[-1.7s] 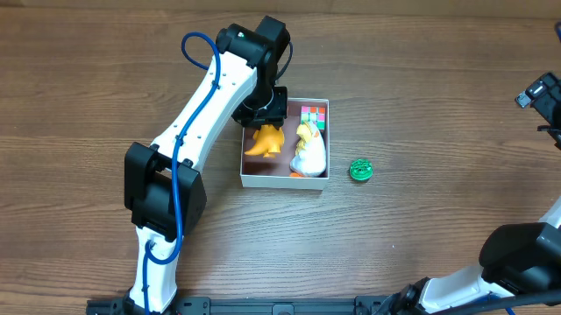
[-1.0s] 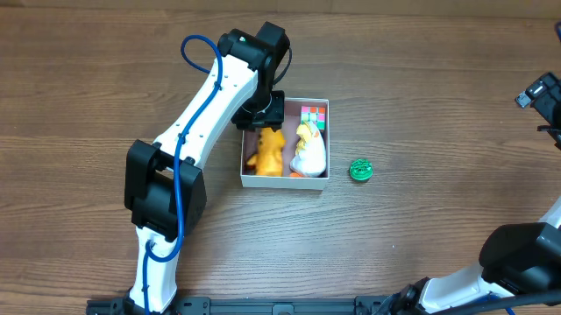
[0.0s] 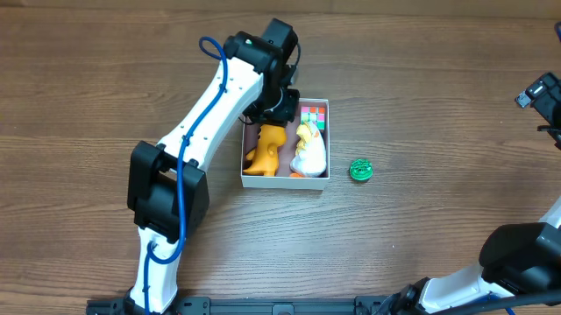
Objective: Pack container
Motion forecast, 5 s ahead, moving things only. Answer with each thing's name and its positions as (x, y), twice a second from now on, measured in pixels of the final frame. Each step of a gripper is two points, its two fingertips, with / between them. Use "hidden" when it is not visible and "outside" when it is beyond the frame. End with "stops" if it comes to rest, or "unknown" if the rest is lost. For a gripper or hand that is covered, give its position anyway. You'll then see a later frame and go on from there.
orange toy dinosaur: (266, 151) (265, 151) (264, 151) (259, 151) (254, 150) stops
white cardboard box: (285, 144) (285, 144) (285, 144) (283, 144) (278, 144) stops
white plush duck: (309, 151) (309, 151) (309, 151) (306, 152) (301, 153) stops
robot's left gripper: (281, 124)/(285, 125) (288, 143)/(290, 143) (283, 153)/(286, 153) (274, 150)/(278, 151) (266, 149)/(269, 149) (270, 147)/(270, 147) (269, 144)/(270, 144) (261, 138)/(261, 138) (261, 133)/(261, 133) (261, 100)/(261, 100) (199, 89)/(199, 89)

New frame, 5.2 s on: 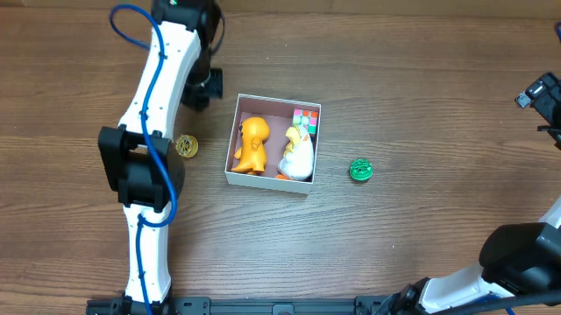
white cardboard box: (273, 144) (273, 144) (277, 144) (284, 144) stops
white plush duck: (296, 154) (296, 154) (300, 153) (307, 152) stops
robot's left gripper: (201, 113)/(201, 113) (221, 144)/(221, 144) (234, 149)/(234, 149) (240, 150)/(240, 150) (225, 142)/(225, 142) (171, 102)/(214, 98) (131, 90)/(184, 89) (129, 143)/(178, 140) (149, 140)/(193, 142) (175, 133)/(214, 144) (165, 129)/(205, 138)

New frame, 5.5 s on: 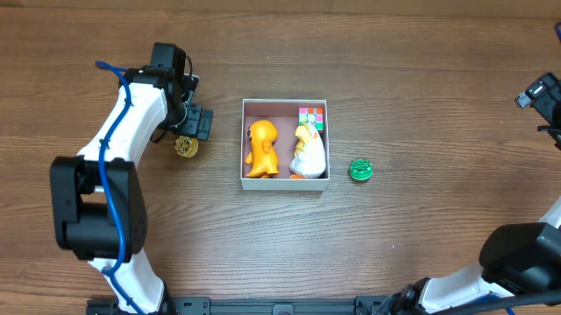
yellow spinning top: (186, 146) (186, 146) (186, 146) (186, 146) (186, 146) (186, 146) (186, 146) (186, 146) (186, 146) (187, 158) (183, 173)
robot's left gripper: (164, 125)/(204, 133) (165, 135)/(204, 143) (165, 140)/(204, 147) (166, 142)/(205, 148) (169, 149)/(208, 154) (171, 143)/(208, 148) (176, 144)/(203, 147) (179, 144)/(200, 146) (180, 143)/(199, 146) (181, 144)/(200, 146) (177, 138)/(202, 140)

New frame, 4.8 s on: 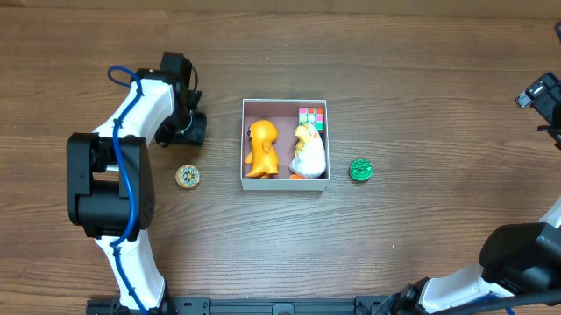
yellow spinning top: (188, 177) (179, 172) (184, 177) (184, 169) (177, 171) (179, 170) (181, 168) (183, 167) stops
robot's left gripper: (180, 142)/(200, 144) (170, 154)/(203, 157) (160, 156)/(200, 159) (150, 158)/(194, 160) (156, 150)/(198, 153) (158, 177)/(199, 180) (156, 176)/(197, 177) (154, 179)/(196, 179) (156, 170)/(197, 170) (160, 160)/(200, 159) (161, 159)/(201, 158)

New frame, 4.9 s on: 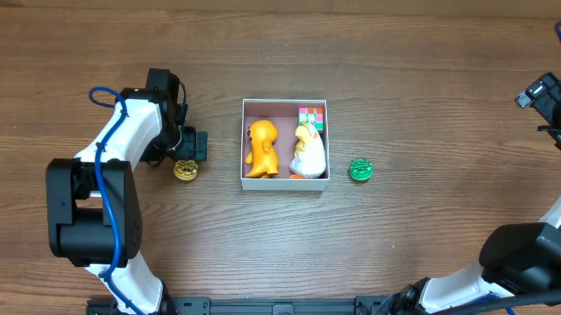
robot's left gripper: (161, 159)/(201, 158) (162, 160)/(202, 160) (161, 167)/(201, 168) (162, 172)/(202, 173) (163, 168)/(202, 169) (163, 168)/(202, 169) (163, 173)/(202, 174) (165, 171)/(200, 172) (167, 174)/(197, 175) stops

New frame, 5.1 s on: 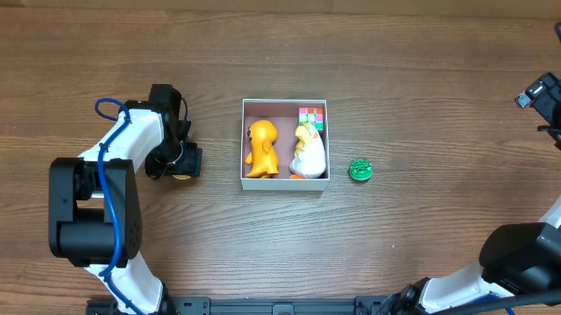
yellow spinning top: (181, 168) (180, 168) (179, 168) (180, 168) (181, 168) (179, 147) (191, 123) (219, 105) hidden hidden hidden
robot's left gripper: (168, 175)/(196, 176) (170, 175)/(195, 175) (170, 173)/(194, 173) (171, 170)/(195, 171) (173, 169)/(193, 170) (172, 156)/(192, 157) (173, 116)/(194, 117) (227, 104)/(247, 109) (269, 111)/(287, 120) (277, 116)/(294, 124) (276, 126)/(295, 135)

